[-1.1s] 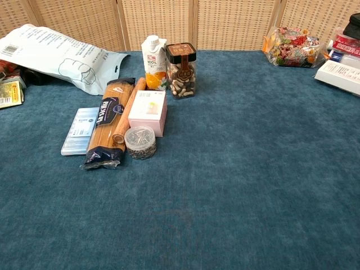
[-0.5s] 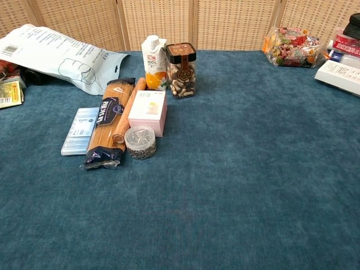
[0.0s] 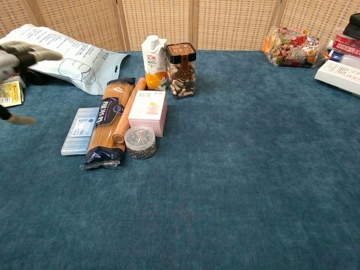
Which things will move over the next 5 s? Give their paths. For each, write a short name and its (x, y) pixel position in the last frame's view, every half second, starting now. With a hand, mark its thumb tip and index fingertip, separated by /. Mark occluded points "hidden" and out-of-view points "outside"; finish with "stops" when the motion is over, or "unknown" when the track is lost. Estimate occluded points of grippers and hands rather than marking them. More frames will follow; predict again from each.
spaghetti packet: (110, 123) (110, 123) (112, 122) (127, 120) (143, 116) stops
wooden rolling pin: (129, 111) (129, 111) (130, 110) (143, 108) (159, 105) stops
pink cardboard box: (148, 113) (148, 113) (150, 113) (165, 110) (188, 105) stops
clear round tub of metal clips: (140, 142) (140, 142) (142, 142) (166, 139) (199, 132) stops
five-fingered robot hand: (34, 121)/(61, 57) (88, 128)/(113, 74) (103, 125)/(130, 75) (123, 120)/(152, 67) (133, 109)/(167, 54) (72, 123)/(126, 72) (32, 137)/(93, 97) (22, 140)/(85, 112) (40, 144)/(101, 120) (54, 143)/(111, 123) (61, 144)/(107, 133)

